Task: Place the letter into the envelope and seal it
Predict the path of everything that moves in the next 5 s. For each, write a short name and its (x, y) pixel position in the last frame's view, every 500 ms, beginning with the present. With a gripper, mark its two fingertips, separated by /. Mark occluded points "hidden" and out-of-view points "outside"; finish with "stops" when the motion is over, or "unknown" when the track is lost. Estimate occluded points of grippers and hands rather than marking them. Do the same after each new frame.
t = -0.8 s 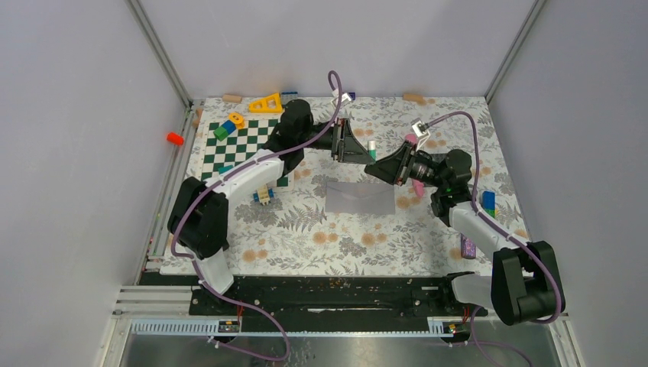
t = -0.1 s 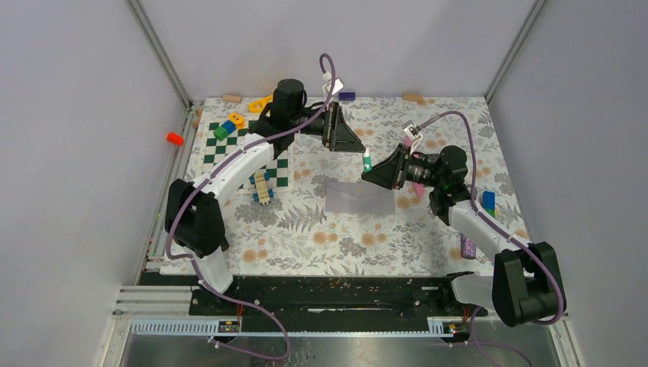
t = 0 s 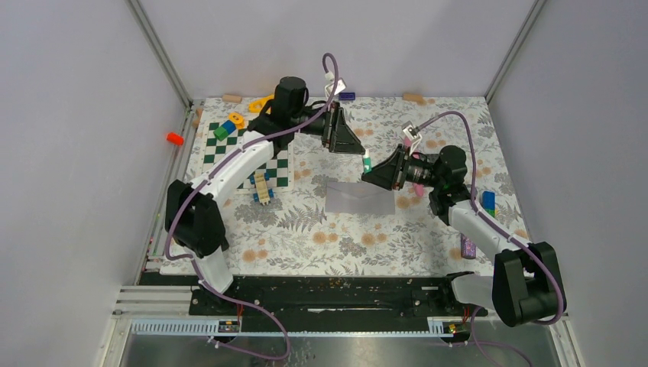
green and white glue stick: (367, 161) (366, 162) (364, 168) (362, 170) (361, 170) (356, 169) (327, 174) hidden hidden hidden hidden
robot's left gripper: (361, 144)/(366, 151) (360, 164)/(365, 172) (361, 163)/(365, 169) (362, 164)/(365, 170) (364, 167)/(365, 170) (358, 164)/(360, 167) (323, 172)/(326, 175) (311, 163)/(315, 166) (306, 167)/(311, 170) stops
robot's right gripper: (361, 176)/(362, 174) (361, 178)/(362, 176) (358, 181)/(359, 179) (357, 182)/(358, 180) (357, 182)/(358, 180) (358, 181)/(363, 170) (379, 177)/(394, 159) (378, 180)/(392, 165) stops

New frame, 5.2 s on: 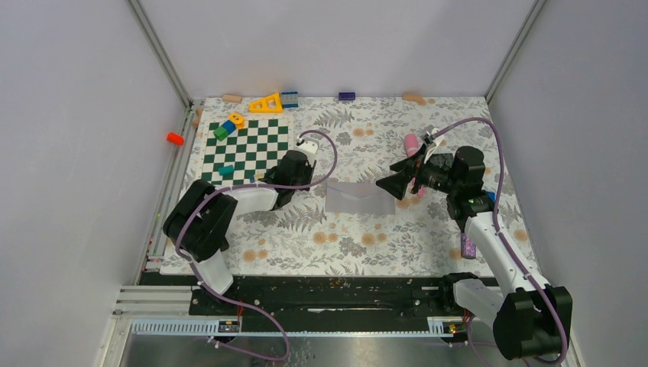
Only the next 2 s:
robot's left gripper: (302, 174)/(308, 176) (299, 173)/(312, 177) (289, 168)/(315, 177) (282, 161)/(307, 177) (244, 153)/(274, 167)
robot's right gripper: (377, 181)/(390, 167) (377, 181)/(390, 167) (378, 183)/(391, 169) (396, 184)/(418, 167) (430, 187)/(463, 174)

